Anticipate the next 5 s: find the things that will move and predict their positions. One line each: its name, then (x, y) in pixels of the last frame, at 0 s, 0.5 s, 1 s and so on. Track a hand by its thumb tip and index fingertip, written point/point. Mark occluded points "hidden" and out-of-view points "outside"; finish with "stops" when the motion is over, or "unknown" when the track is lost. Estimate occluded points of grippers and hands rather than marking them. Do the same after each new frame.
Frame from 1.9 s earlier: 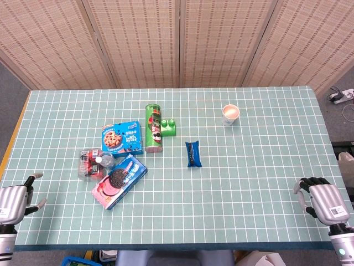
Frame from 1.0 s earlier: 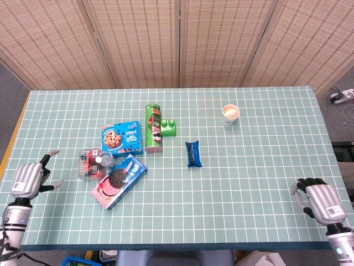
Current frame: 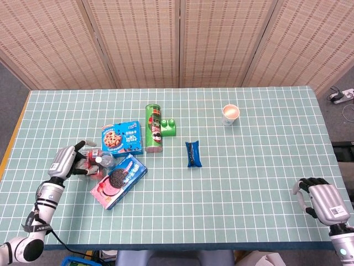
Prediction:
clear test tube with white cap: (105, 163) (105, 163) (105, 163) (106, 163) (105, 162) (106, 162) (103, 158) (93, 154) (80, 157) (76, 158) (71, 157)
left robot hand: (98, 168)/(96, 145) (106, 162)/(103, 149) (108, 161)/(106, 152) (112, 161)/(110, 154) (110, 160)/(109, 155) (108, 158)/(109, 154) (106, 156)/(105, 152) (95, 154)/(95, 150) (81, 156)/(80, 152) (78, 156)/(76, 153) (75, 156)/(73, 153)

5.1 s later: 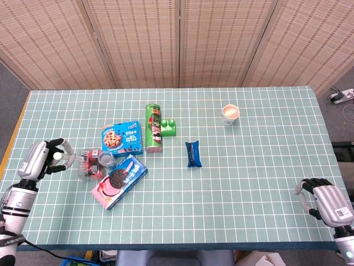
clear test tube with white cap: (70, 157) (70, 159) (70, 157) (70, 156) (79, 154) (96, 155) (102, 157) (105, 158) (106, 160) (105, 162) (105, 163)
left robot hand: (74, 156)/(72, 154) (74, 157)/(72, 154) (71, 155)/(70, 152) (73, 154)/(71, 151) (82, 152)/(80, 149) (99, 155)/(97, 151) (103, 155)/(101, 152) (106, 155)/(104, 152) (109, 157)/(107, 154) (109, 160)/(107, 145) (103, 165)/(100, 139)

